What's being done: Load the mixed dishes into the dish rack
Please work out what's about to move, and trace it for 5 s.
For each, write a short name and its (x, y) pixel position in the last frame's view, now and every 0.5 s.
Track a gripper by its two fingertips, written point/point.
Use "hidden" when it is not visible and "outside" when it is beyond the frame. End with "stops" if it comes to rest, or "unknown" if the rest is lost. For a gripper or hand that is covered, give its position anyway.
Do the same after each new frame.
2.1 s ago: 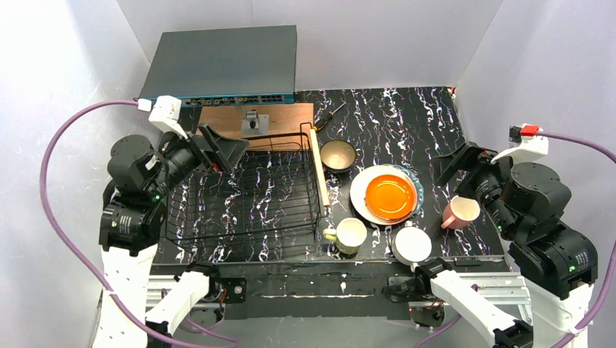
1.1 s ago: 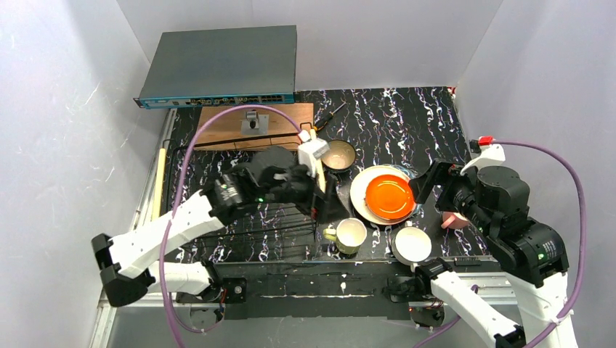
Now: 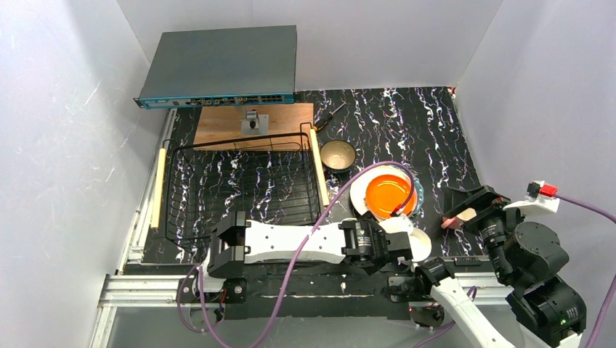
yellow-green mug: (348, 236) (348, 236) (348, 236) (351, 237) (360, 227) (345, 155) (335, 153) (326, 150) (321, 149) (312, 142) (289, 125)
left gripper: (372, 271)/(369, 215) (373, 268)/(372, 227) (373, 263)/(371, 242) (372, 262)/(371, 248) (369, 241)/(366, 232) (341, 160)/(336, 164) (325, 154)/(321, 159) (310, 148)/(306, 153) (302, 145)/(300, 151) (279, 147)/(280, 155) (198, 166)/(210, 184)
right gripper: (446, 189)/(444, 219) (447, 191)/(445, 220) (448, 191)/(446, 220) (448, 192)/(446, 220) (442, 191)/(441, 218) (412, 187)/(418, 210) (370, 183)/(384, 207) (329, 178)/(351, 203) (313, 173)/(335, 197) (304, 166)/(316, 177) (284, 150)/(292, 160)

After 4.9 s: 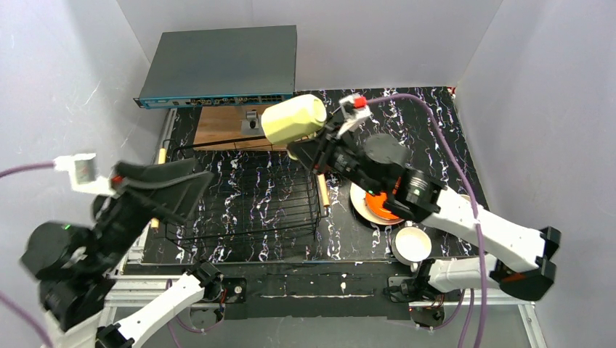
yellow-green mug: (293, 120) (273, 144) hidden hidden hidden hidden hidden hidden (292, 169) stops
left gripper: (195, 162)/(213, 176) (208, 183)/(197, 217) (221, 189)/(218, 221) (218, 197)/(220, 225) (219, 198)/(221, 225) (220, 198)/(222, 226) (221, 199)/(223, 226) (221, 199)/(223, 226) (221, 199)/(223, 226) (222, 198)/(224, 225) (228, 193)/(230, 223)
right gripper: (288, 146)/(296, 157) (269, 163)/(276, 172) (267, 185)/(274, 191) (273, 185)/(281, 191) (280, 183)/(287, 188) (283, 183)/(290, 188) (285, 183)/(292, 187) (281, 182)/(294, 188) (272, 181)/(297, 188) (303, 160)/(312, 185) (398, 168)/(392, 190)

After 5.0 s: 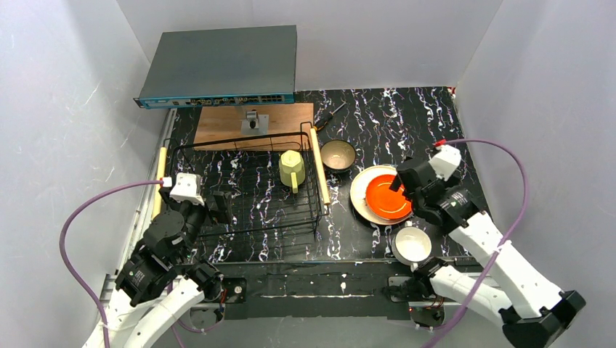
pink mug: hidden (461, 211) (461, 211) (457, 213) (454, 211) (448, 204) (408, 171) (338, 161) (314, 164) (296, 167) (292, 168)
left gripper: (228, 193)/(230, 223) (228, 193)/(230, 223) (229, 193)/(231, 223) (231, 191)/(233, 222) (231, 191)/(233, 222) (231, 191)/(233, 222) (234, 191)/(234, 221) (250, 187)/(243, 213) (279, 183)/(273, 199) (298, 181)/(294, 190) (298, 185)/(294, 191)
right gripper: (398, 168)/(392, 190) (430, 172)/(438, 190) (438, 181)/(450, 196) (439, 193)/(449, 202) (438, 195)/(447, 202) (435, 190)/(443, 196) (404, 162)/(412, 173) (337, 153)/(344, 160) (313, 156)/(320, 163) (295, 159)/(303, 166) (290, 160)/(298, 167)

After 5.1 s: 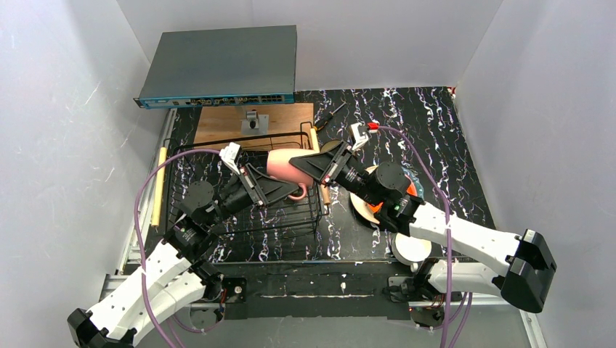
pink mug: (291, 168) (289, 176) (271, 171) (278, 181) (286, 187) (295, 195) stops
left gripper: (298, 186)/(294, 191) (295, 194)/(291, 199) (276, 189)/(272, 195) (270, 193)/(268, 199) (278, 197)/(276, 205) (287, 206)/(284, 212) (291, 204)/(287, 210) (293, 203)/(289, 209) (297, 197)/(291, 210) (303, 186)/(295, 213) (287, 180)/(285, 213)
right gripper: (289, 161)/(296, 167) (294, 173)/(303, 180) (312, 183)/(328, 198) (364, 188)/(380, 211) (376, 184)/(390, 210) (373, 184)/(387, 210) (371, 186)/(384, 211) (371, 187)/(383, 211) (370, 188)/(382, 212) (369, 189)/(380, 213) (382, 191)/(380, 223)

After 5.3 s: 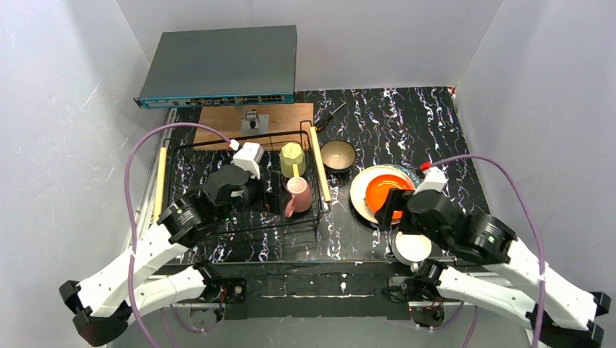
white two-handled soup cup: (411, 245) (411, 245) (411, 245) (411, 245) (411, 243) (396, 206) (355, 173) (315, 152) (306, 154) (294, 157) (277, 159)
left gripper: (278, 177)/(280, 213) (261, 181)/(266, 215) (260, 180)/(265, 215) (260, 180)/(266, 214) (261, 180)/(266, 214) (279, 190)/(271, 214) (304, 197)/(288, 213) (314, 187)/(305, 200) (308, 184)/(300, 192) (297, 188)/(290, 195) (281, 188)/(275, 193)
right gripper: (389, 191)/(379, 228) (377, 212)/(383, 243) (378, 221)/(390, 246) (385, 233)/(395, 244) (390, 233)/(398, 240) (379, 198)/(387, 208) (344, 170)/(353, 179) (314, 153)/(322, 161) (307, 152)/(315, 160) (297, 155)/(305, 164) (293, 168)/(308, 181)

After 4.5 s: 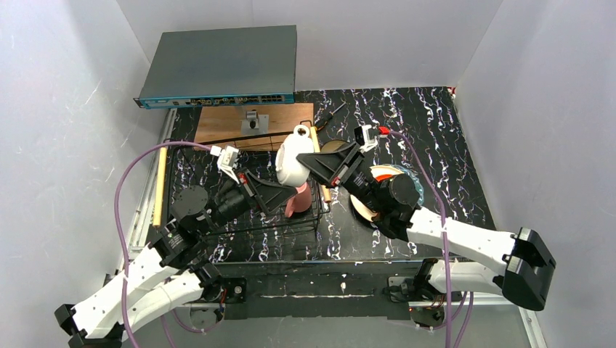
white two-handled soup cup: (294, 158) (276, 160) (267, 162) (258, 167) hidden hidden hidden hidden hidden (263, 177) (263, 177)
left gripper: (296, 188)/(290, 195) (280, 187)/(274, 193) (266, 186)/(261, 193) (261, 182)/(257, 191) (268, 183)/(264, 191) (274, 184)/(269, 191) (276, 184)/(270, 192) (280, 174)/(265, 193) (263, 187)/(248, 209) (251, 196)/(236, 219) (255, 199)/(238, 221)
right gripper: (296, 156)/(304, 164) (293, 169)/(308, 183) (330, 183)/(346, 201) (362, 190)/(377, 211) (377, 191)/(389, 214) (383, 194)/(394, 217) (383, 195)/(394, 218) (380, 197)/(389, 218) (373, 177)/(373, 205) (362, 138)/(356, 170) (351, 122)/(347, 150)

